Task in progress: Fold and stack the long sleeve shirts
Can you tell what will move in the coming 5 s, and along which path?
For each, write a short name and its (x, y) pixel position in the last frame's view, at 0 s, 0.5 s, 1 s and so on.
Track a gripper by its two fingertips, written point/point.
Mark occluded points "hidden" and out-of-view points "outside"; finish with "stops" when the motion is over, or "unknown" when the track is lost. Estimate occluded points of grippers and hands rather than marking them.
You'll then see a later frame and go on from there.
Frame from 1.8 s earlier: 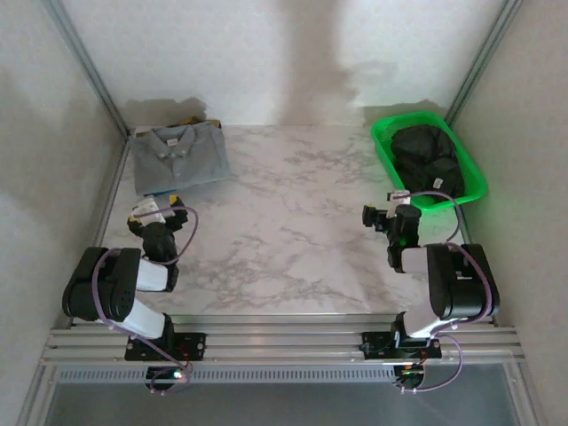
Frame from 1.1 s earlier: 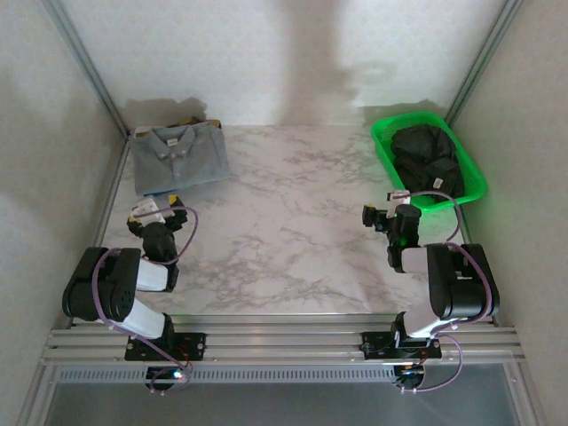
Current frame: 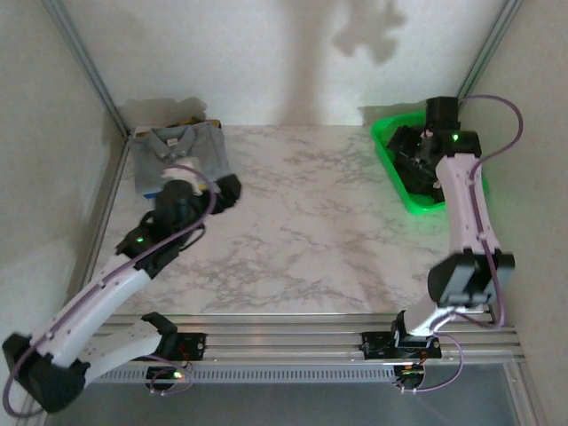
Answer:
dark pinstriped long sleeve shirt: (428, 162) (428, 162) (426, 163) (430, 150) (356, 116) (293, 125) (261, 189) (280, 223) (243, 239) stops
robot's left gripper: (203, 186)/(233, 176) (254, 216)/(286, 214) (225, 212)/(257, 205) (225, 194)/(255, 185) (214, 129)/(241, 114) (131, 87)/(158, 66) (158, 167)/(183, 152) (186, 213)/(211, 197) (152, 197)/(175, 172) (208, 216)/(234, 208) (198, 232)/(221, 227)
robot's right gripper: (397, 146)/(427, 164) (416, 158)/(433, 179) (411, 176)/(414, 181) (429, 110)/(429, 110) (377, 14)/(377, 14) (254, 23)/(254, 23) (315, 185)/(315, 185) (285, 273)/(285, 273) (227, 214)/(246, 222) (324, 240)/(346, 245) (319, 252)/(339, 254)

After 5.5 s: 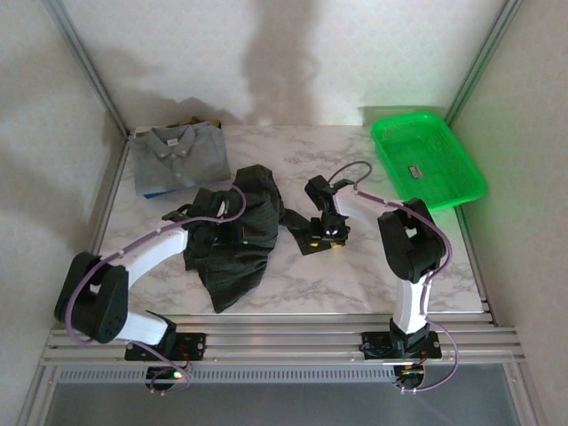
dark pinstriped long sleeve shirt: (240, 235) (238, 210) (242, 175) (254, 168) (259, 198) (264, 227) (266, 239) (269, 239) (270, 240) (270, 239) (282, 231)
robot's left gripper: (219, 236)/(238, 234) (229, 227)/(229, 227) (174, 135)/(174, 135) (148, 113)/(148, 112) (175, 235)/(175, 235) (160, 246)/(174, 225) (155, 219)/(175, 195) (196, 188)/(223, 179) (201, 203)/(226, 198) (194, 248)/(217, 238) (202, 248)/(223, 237)
robot's right gripper: (317, 244)/(333, 245) (324, 232)/(324, 232) (383, 109)/(383, 109) (429, 93)/(429, 93) (405, 162)/(405, 162) (405, 191)/(405, 191) (405, 264)/(405, 264) (385, 234)/(402, 247) (326, 220)/(342, 224) (317, 214)/(319, 214) (350, 152)/(350, 152)

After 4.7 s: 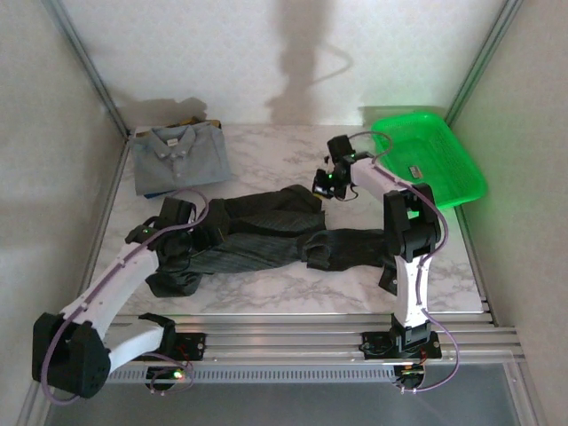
dark pinstriped long sleeve shirt: (270, 239) (291, 226) (312, 214) (330, 203) (325, 208) (319, 213) (312, 211) (305, 201) stops
robot's left gripper: (195, 250)/(217, 239) (210, 247)/(232, 237) (224, 199)/(250, 188) (246, 217)/(264, 210) (244, 216)/(245, 216) (246, 226)/(248, 226) (223, 257)/(234, 255) (205, 250)/(233, 233) (207, 216)/(229, 199) (228, 201)/(247, 192) (241, 204)/(242, 204)
robot's right gripper: (316, 194)/(316, 194) (373, 138)/(373, 138) (365, 165)/(381, 175) (343, 208)/(361, 214) (284, 185)/(301, 189) (275, 199)/(275, 199) (274, 121)/(274, 121) (281, 123)/(292, 136) (322, 185)/(341, 192) (330, 226)/(350, 231) (350, 219)/(370, 225)

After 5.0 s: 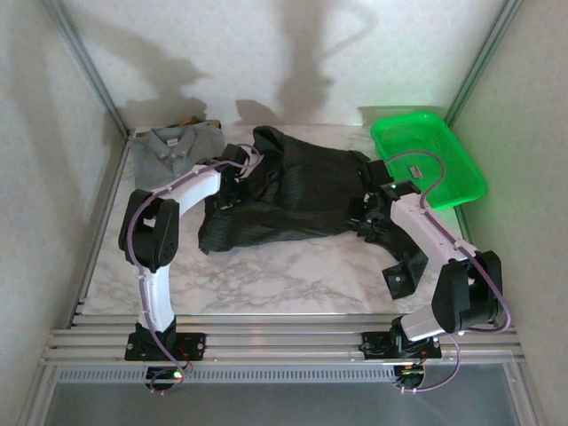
robot's left gripper: (241, 204)/(242, 204) (233, 221)/(239, 218) (234, 198)/(252, 190) (237, 200)/(249, 196) (241, 209)/(242, 209) (239, 207)/(239, 207) (231, 204)/(245, 199) (226, 195)/(238, 192) (232, 201)/(238, 200) (231, 199)/(232, 199) (234, 212)/(234, 212)
robot's right gripper: (350, 219)/(371, 225) (354, 221)/(374, 228) (343, 224)/(363, 230) (345, 232)/(365, 237) (345, 232)/(365, 237) (343, 232)/(363, 237) (338, 231)/(357, 235) (341, 235)/(360, 240) stops

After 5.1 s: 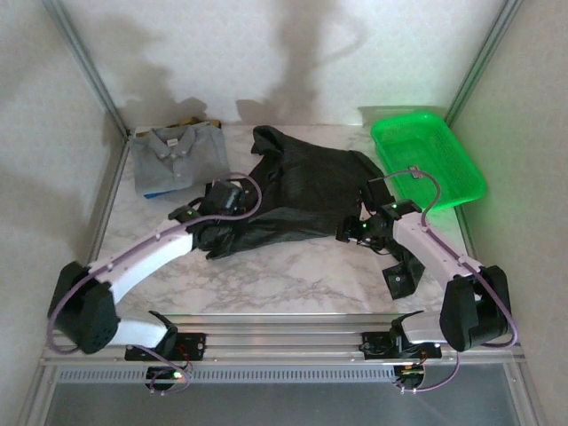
dark pinstriped long sleeve shirt: (304, 202) (296, 209) (283, 219) (281, 223) (283, 225) (284, 224) (285, 220) (284, 217) (280, 212) (277, 207) (272, 201)
robot's left gripper: (239, 218)/(240, 217) (260, 273)/(260, 273) (255, 313)/(255, 313) (230, 281)/(256, 269) (212, 249)/(236, 233) (206, 213)/(231, 203) (203, 190)/(230, 175) (205, 246)/(229, 228) (196, 236)/(218, 217) (189, 235)/(211, 216) (180, 233)/(201, 212)
robot's right gripper: (341, 238)/(361, 243) (354, 224)/(374, 232) (358, 223)/(378, 231) (348, 200)/(366, 205) (360, 241)/(372, 240) (355, 272)/(368, 274) (377, 195)/(396, 205) (369, 193)/(383, 199) (357, 200)/(367, 202) (362, 189)/(362, 189) (345, 135)/(347, 136)

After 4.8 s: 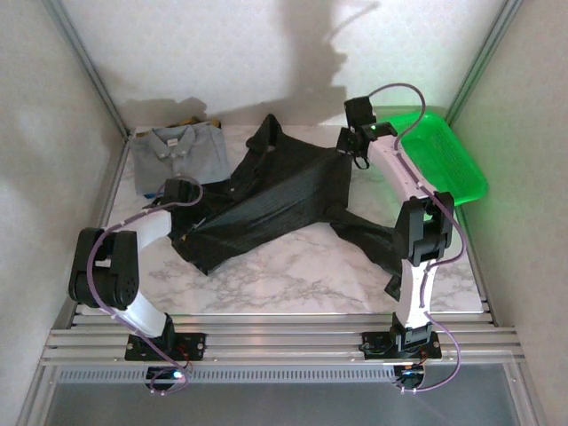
dark pinstriped long sleeve shirt: (273, 200) (271, 204) (271, 205) (271, 206) (272, 207) (271, 213) (271, 214) (271, 215) (271, 208) stops
robot's left gripper: (184, 233)/(206, 213) (173, 234)/(196, 214) (174, 235)/(197, 216) (174, 237)/(198, 219) (174, 237)/(198, 219) (173, 235)/(198, 218) (174, 230)/(198, 213) (169, 226)/(194, 207) (167, 243)/(191, 225) (166, 233)/(189, 214) (178, 241)/(202, 219)
robot's right gripper: (352, 146)/(352, 146) (352, 162)/(369, 166) (372, 246)/(390, 257) (383, 258)/(384, 259) (397, 240)/(397, 240) (345, 289)/(345, 289) (345, 262)/(369, 271) (346, 236)/(360, 241) (362, 218)/(362, 218) (357, 211)/(371, 217) (347, 241)/(366, 247)

